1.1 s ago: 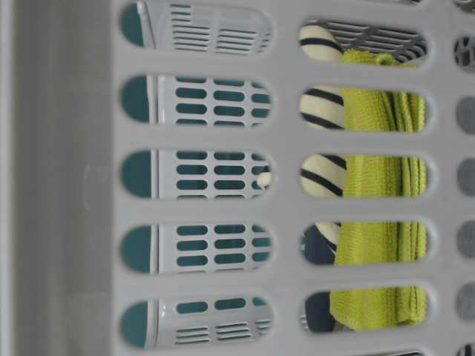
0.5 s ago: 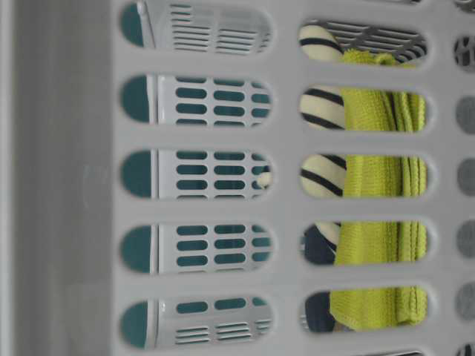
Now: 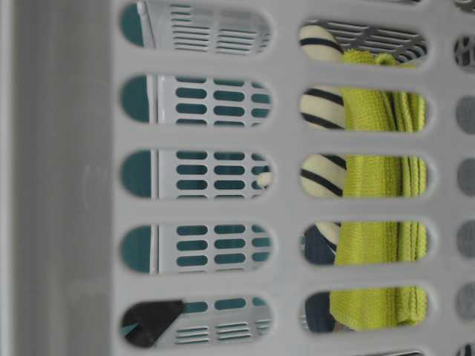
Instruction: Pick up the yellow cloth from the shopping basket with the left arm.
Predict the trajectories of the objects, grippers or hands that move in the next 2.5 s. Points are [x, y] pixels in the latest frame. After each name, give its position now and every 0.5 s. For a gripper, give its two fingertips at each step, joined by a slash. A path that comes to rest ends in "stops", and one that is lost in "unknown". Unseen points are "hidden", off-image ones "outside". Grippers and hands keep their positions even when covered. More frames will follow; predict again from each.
yellow cloth: [381, 191] [381, 191] [386, 193] [365, 217] hidden hidden
black robot gripper: [184, 306]/[178, 303] [288, 234]/[272, 230] [407, 226]/[387, 208] [374, 248]/[368, 237] outside outside

